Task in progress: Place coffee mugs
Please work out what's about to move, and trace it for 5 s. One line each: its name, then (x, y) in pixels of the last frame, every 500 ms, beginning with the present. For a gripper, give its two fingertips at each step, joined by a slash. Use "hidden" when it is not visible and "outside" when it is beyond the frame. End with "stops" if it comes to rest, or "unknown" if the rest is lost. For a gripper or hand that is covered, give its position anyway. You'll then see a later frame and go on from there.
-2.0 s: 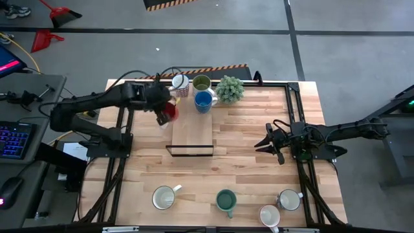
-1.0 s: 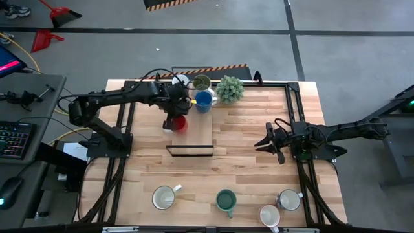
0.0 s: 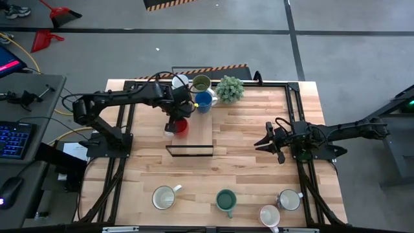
robot's left gripper: (182, 119)/(182, 119) (183, 116)/(183, 118) (183, 114)/(182, 118) (181, 113)/(181, 119) (179, 107)/(179, 114) (160, 104)/(162, 111) (142, 114)/(144, 120) (145, 136)/(147, 142) (156, 163)/(155, 168) (163, 168)/(160, 174) (157, 175)/(154, 180)

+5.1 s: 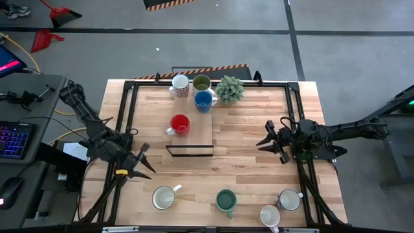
blue and white patterned mug: (289, 200) (289, 200) (289, 200) (289, 200) (289, 200) (288, 200) (286, 201) (285, 201) (285, 200) (284, 198) (281, 194)
robot's left gripper: (155, 173)/(152, 179) (148, 166)/(145, 171) (150, 161)/(147, 167) stops
robot's right gripper: (258, 149)/(256, 146) (260, 150)/(259, 148) (275, 160)/(274, 157) (282, 176)/(282, 174) (286, 187)/(286, 184) (290, 188)/(290, 185) (292, 194)/(292, 192) (289, 192)/(290, 189) (284, 193)/(285, 190) (281, 192)/(281, 189) (278, 187)/(279, 186)

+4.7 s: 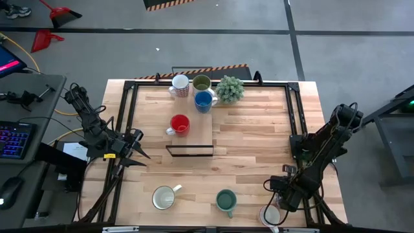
blue and white patterned mug: (284, 198) (279, 192) (261, 163) (239, 128) (224, 110) (213, 112) (209, 116) (206, 119) stops
robot's right gripper: (280, 192)/(280, 189) (278, 182)/(278, 182) (264, 158)/(264, 158) (242, 121)/(242, 121) (228, 100)/(228, 100) (213, 105)/(213, 105) (206, 110)/(206, 110) (204, 112)/(204, 112) stops

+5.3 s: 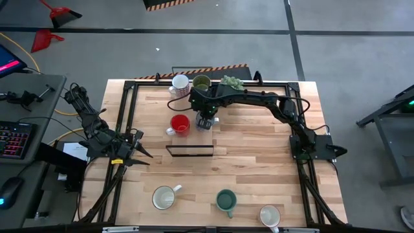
robot's right gripper: (204, 116)/(204, 115) (204, 116)/(204, 114) (200, 113)/(201, 109) (204, 122)/(205, 118) (185, 131)/(185, 127) (180, 136)/(180, 132) (180, 141)/(180, 140) (180, 137)/(180, 135) (179, 131)/(179, 130) (174, 134)/(174, 132) (173, 133)/(173, 132)

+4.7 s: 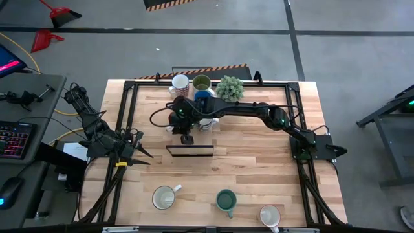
red mug with white handle: (179, 122) (179, 121) (179, 116) (179, 114) (179, 114) (179, 114) (179, 114) (179, 114) (179, 113) (180, 112) (181, 108)
robot's right gripper: (173, 133)/(173, 132) (174, 132)/(173, 131) (176, 125)/(176, 124) (177, 125)/(177, 124) (169, 125)/(169, 124) (169, 122)/(169, 121) (169, 123)/(169, 122) (169, 126)/(168, 125) (170, 122)/(170, 121) (172, 118)/(172, 117) (173, 114)/(173, 113)

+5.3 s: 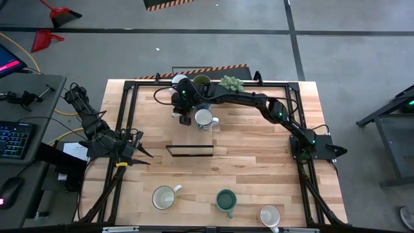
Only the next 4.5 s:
robot's right gripper: (174, 111)/(174, 110) (174, 119)/(174, 118) (178, 117)/(178, 116) (177, 124)/(177, 123) (182, 115)/(182, 114) (181, 111)/(181, 110) (182, 108)/(182, 107) (181, 106)/(181, 105) (179, 119)/(179, 118) (207, 129)/(207, 129)

